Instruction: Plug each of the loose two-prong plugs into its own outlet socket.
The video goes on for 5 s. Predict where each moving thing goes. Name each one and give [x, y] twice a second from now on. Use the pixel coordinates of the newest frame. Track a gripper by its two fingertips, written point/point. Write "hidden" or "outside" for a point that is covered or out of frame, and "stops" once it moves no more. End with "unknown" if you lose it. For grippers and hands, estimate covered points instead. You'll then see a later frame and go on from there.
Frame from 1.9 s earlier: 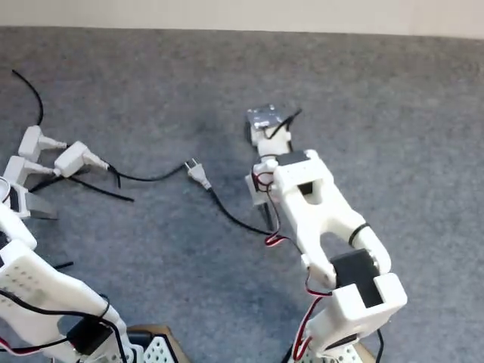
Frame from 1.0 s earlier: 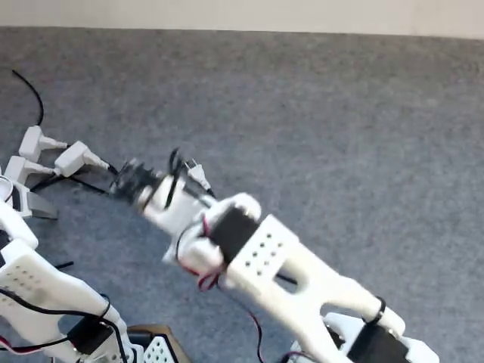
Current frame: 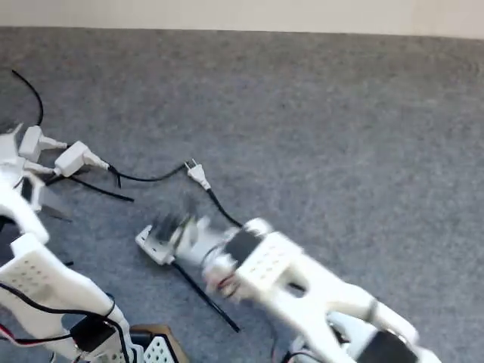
left gripper: [72, 220]/[29, 216] [131, 219]/[86, 214] [183, 251]/[136, 244] [192, 235]/[141, 238] [191, 245]/[141, 244] [193, 247]/[145, 247] [182, 245]/[149, 245] [171, 250]/[150, 238] [167, 244]/[150, 221] [165, 209]/[150, 192] [154, 234]/[145, 211]
right gripper: [185, 260]/[200, 235] [294, 223]/[322, 213] [301, 236]/[327, 227] stops

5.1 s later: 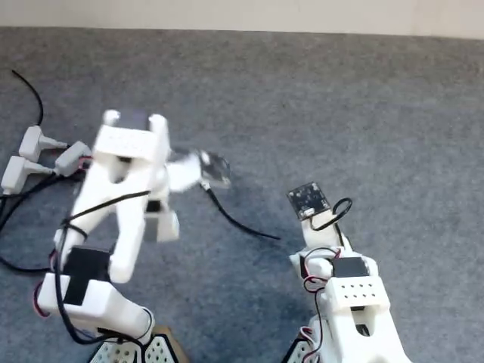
white two-prong plug with black cord: [198, 175] [198, 175] [198, 175] [198, 175] [198, 175] [198, 175] [198, 175] [198, 175] [198, 175] [201, 178] [217, 175]
left gripper: [151, 242]/[144, 218] [168, 248]/[157, 228] [168, 254]/[157, 234] [174, 281]/[167, 258] [159, 267]/[147, 251] [139, 244]/[120, 236] [119, 221]/[92, 221] [119, 225]/[91, 225] stops
right gripper: [300, 238]/[326, 229] [300, 238]/[326, 229] [300, 238]/[326, 229] [300, 238]/[326, 229] [290, 232]/[315, 222] [277, 224]/[302, 212] [265, 216]/[289, 203] [228, 205]/[249, 190] [197, 194]/[216, 178] [198, 189]/[212, 177] [214, 182]/[226, 173]

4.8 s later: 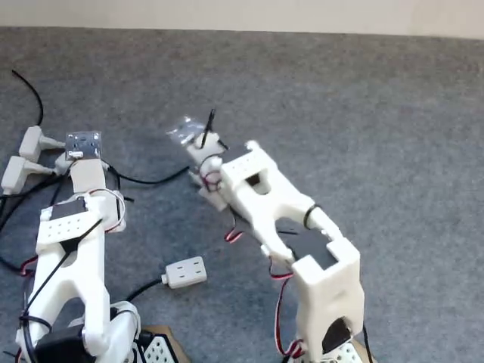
white two-prong plug with black cord: [205, 182] [235, 164] [242, 208] [247, 227] [241, 222] [241, 223] [241, 225] [240, 225] [240, 221] [232, 223] [218, 240]
left gripper: [119, 229]/[91, 230] [119, 225]/[90, 226] [155, 208]/[118, 206] [148, 225]/[107, 226] [133, 233]/[92, 238] [133, 233]/[92, 238] [134, 233]/[92, 238] [134, 233]/[92, 238] [132, 226]/[92, 231] [138, 197]/[101, 196] [193, 194]/[140, 182]
right gripper: [202, 189]/[213, 180] [233, 171]/[244, 163] [240, 216]/[251, 207] [244, 235]/[255, 225] [238, 230]/[250, 220] [237, 231]/[250, 220] [236, 233]/[251, 221] [234, 232]/[250, 219] [237, 228]/[247, 219] [229, 230]/[239, 220] [216, 248]/[226, 237]

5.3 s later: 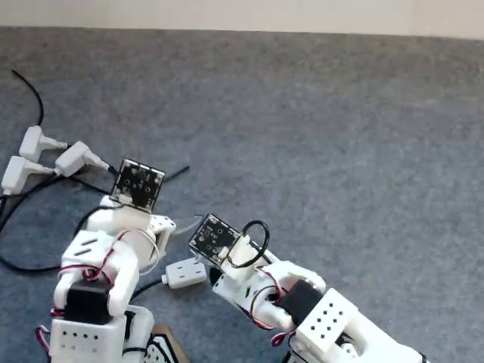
white two-prong plug with black cord: [206, 258] [206, 240] [207, 244] [222, 225] [224, 227] [220, 225] [213, 219] hidden hidden hidden hidden
left gripper: [202, 216]/[142, 206] [201, 213]/[144, 212] [209, 233]/[149, 211] [217, 221]/[142, 213] [203, 226]/[142, 212] [178, 214]/[120, 205] [117, 195]/[58, 198] [51, 204]/[8, 208] [29, 210]/[0, 216] stops
right gripper: [205, 265]/[213, 254] [204, 248]/[213, 237] [205, 252]/[214, 240] [219, 231]/[228, 222] [220, 234]/[230, 224] [216, 231]/[226, 222] [200, 232]/[207, 221] [183, 249]/[185, 236] [180, 261]/[182, 248] [183, 270]/[184, 257] [186, 271]/[187, 258]

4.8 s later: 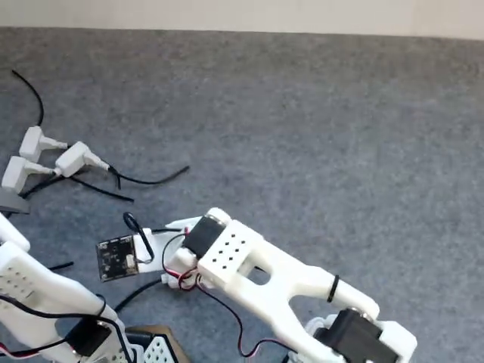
white outlet socket with black cord: [185, 272] [184, 270] [184, 267] [191, 265] [185, 229] [188, 235] [188, 235] hidden hidden hidden [102, 141]
white two-prong plug with black cord: hidden hidden [198, 257] [212, 259] [206, 216] [208, 220] [208, 220] hidden hidden hidden [84, 131]
left gripper: [29, 210]/[0, 216] [28, 211]/[0, 217] [27, 212]/[0, 218] [43, 207]/[4, 209] [90, 200]/[42, 191] [148, 237]/[113, 206] [172, 247]/[152, 218] [183, 244]/[170, 221] [163, 221]/[152, 201] [127, 188]/[117, 166] [92, 155]/[82, 131]
right gripper: [184, 272]/[185, 259] [189, 269]/[191, 256] [195, 266]/[197, 253] [208, 267]/[211, 251] [225, 206]/[237, 183] [276, 206]/[306, 187] [281, 222]/[318, 208] [281, 224]/[321, 210] stops

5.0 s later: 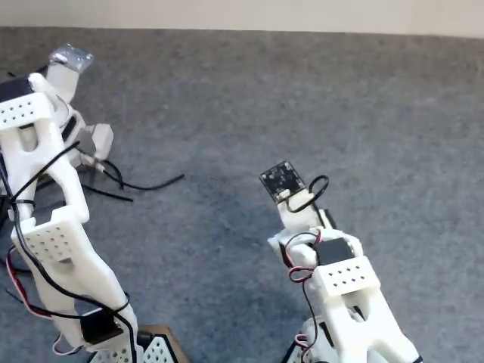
left gripper: [92, 155]/[82, 131] [73, 121]/[44, 121] [106, 161]/[85, 159] [139, 200]/[127, 197] [144, 214]/[135, 212] [146, 221]/[137, 219] stops
right gripper: [281, 224]/[321, 210] [286, 218]/[321, 207] [299, 226]/[326, 217] [312, 234]/[331, 228] [336, 231]/[350, 229] [340, 244]/[352, 243] [337, 255]/[349, 253] stops

